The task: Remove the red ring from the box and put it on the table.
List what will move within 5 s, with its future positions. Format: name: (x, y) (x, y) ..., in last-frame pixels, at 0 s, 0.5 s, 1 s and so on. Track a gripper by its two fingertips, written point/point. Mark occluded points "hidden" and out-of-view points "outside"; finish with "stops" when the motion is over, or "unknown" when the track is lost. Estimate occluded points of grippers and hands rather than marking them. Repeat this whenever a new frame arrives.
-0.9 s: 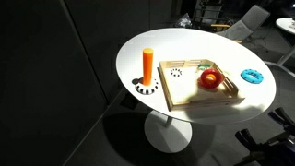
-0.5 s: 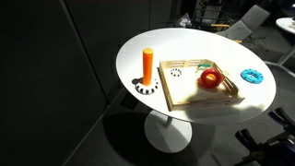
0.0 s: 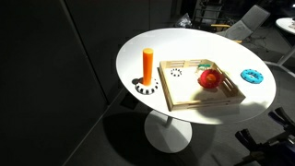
red ring: (211, 78) (211, 78) (211, 78) (211, 78) (211, 78) (211, 78) (211, 78) (209, 78) (206, 74) (206, 66) (223, 52)
gripper: outside outside/(293, 11) (280, 27)/(262, 36) (256, 47)/(241, 56) (240, 53)/(227, 62) (229, 60)/(217, 67) (222, 66)/(211, 73) (216, 70)/(208, 75) (210, 67)/(207, 69) (207, 58)/(205, 59) (223, 41)/(220, 43)

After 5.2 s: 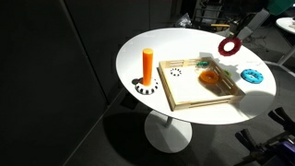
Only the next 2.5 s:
red ring: (230, 47) (245, 53) (237, 63) (241, 61) stops
gripper: (234, 37)/(231, 39) (255, 42)/(252, 45) (264, 55)/(262, 57) (280, 49)/(270, 56) outside/(293, 44) outside

